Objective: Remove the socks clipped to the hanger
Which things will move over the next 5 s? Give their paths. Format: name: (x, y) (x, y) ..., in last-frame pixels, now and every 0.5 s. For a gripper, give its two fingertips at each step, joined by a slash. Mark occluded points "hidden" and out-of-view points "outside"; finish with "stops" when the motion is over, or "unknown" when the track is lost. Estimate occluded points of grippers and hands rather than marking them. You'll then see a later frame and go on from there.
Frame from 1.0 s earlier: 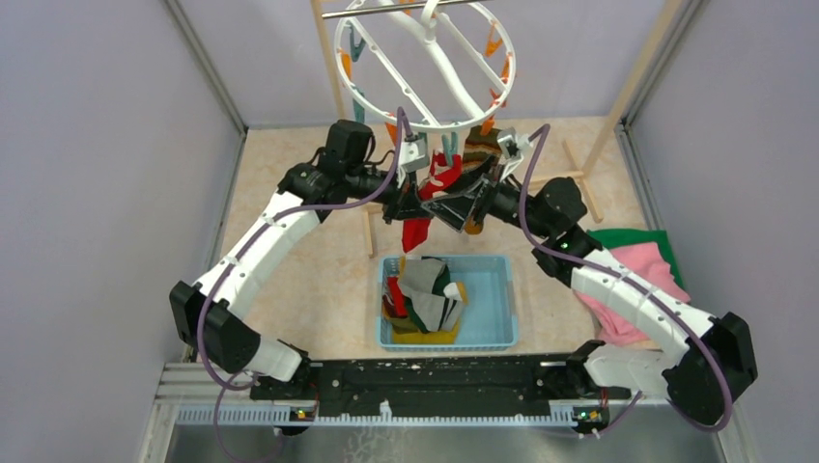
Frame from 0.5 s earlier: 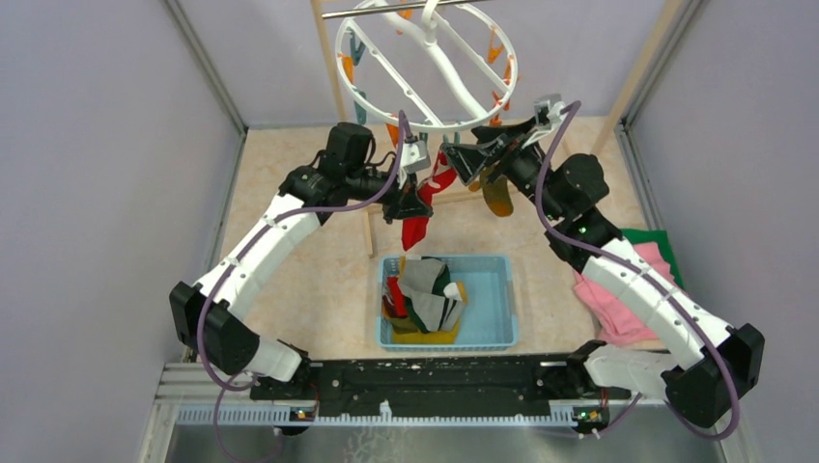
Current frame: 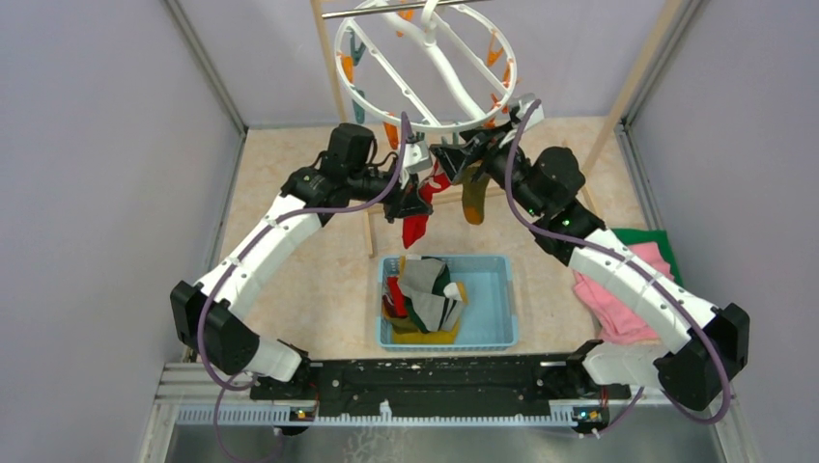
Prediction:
red sock: (422, 206) (426, 202) (438, 278) (438, 300) (435, 311) stops
olive striped sock: (477, 178) (490, 177) (476, 180) (479, 173) (484, 166) (484, 162) (465, 188) (457, 197) (457, 193) (453, 196) (451, 199)
robot's left gripper: (432, 210)/(432, 210) (432, 213)/(432, 213) (434, 289)/(434, 290) (425, 278)/(415, 314) (429, 254)/(421, 293) (422, 242)/(417, 281) (421, 190)/(431, 227) (437, 190)/(442, 224) (442, 210)/(442, 210) stops
robot's right gripper: (432, 145)/(459, 131) (441, 134)/(444, 132) (439, 137)/(444, 134) (453, 177)/(485, 160) (499, 166)/(533, 159) (474, 147)/(475, 146) (453, 179)/(453, 178) (446, 190)/(446, 189) (450, 178)/(457, 167) (456, 149)/(466, 137) (455, 149)/(466, 133)

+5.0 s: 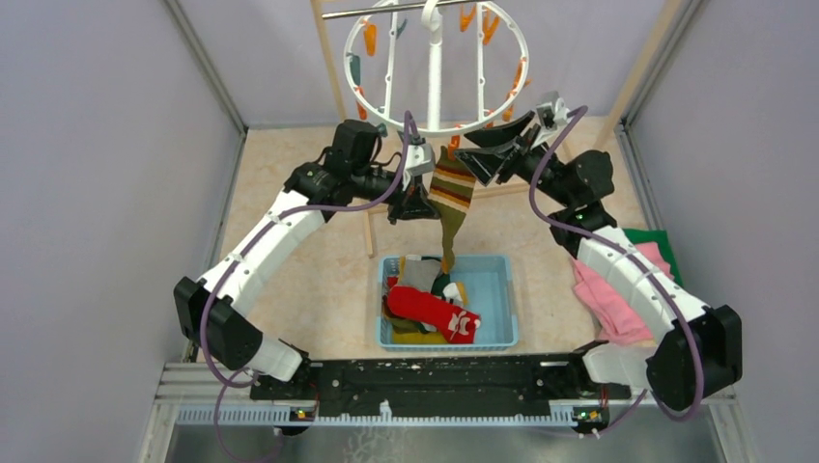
olive striped sock: (450, 200) (452, 202) (453, 202) (443, 251) (441, 272) (436, 285) (440, 287) (451, 287) stops
robot's left gripper: (440, 215)/(440, 215) (439, 218)/(439, 218) (440, 222)/(440, 222) (436, 250)/(436, 250) (423, 304)/(417, 322) (413, 251)/(409, 290) (341, 213)/(360, 243) (309, 207)/(339, 224) (318, 240)/(347, 247) (316, 223)/(346, 232) (317, 220)/(347, 230)
robot's right gripper: (454, 148)/(465, 133) (443, 148)/(453, 132) (444, 136)/(448, 131) (445, 137)/(448, 132) (450, 184)/(472, 162) (444, 275)/(457, 264) (447, 303)/(458, 299) (462, 248)/(493, 240) (563, 231)/(599, 248) (578, 225)/(613, 243) (560, 221)/(598, 230)

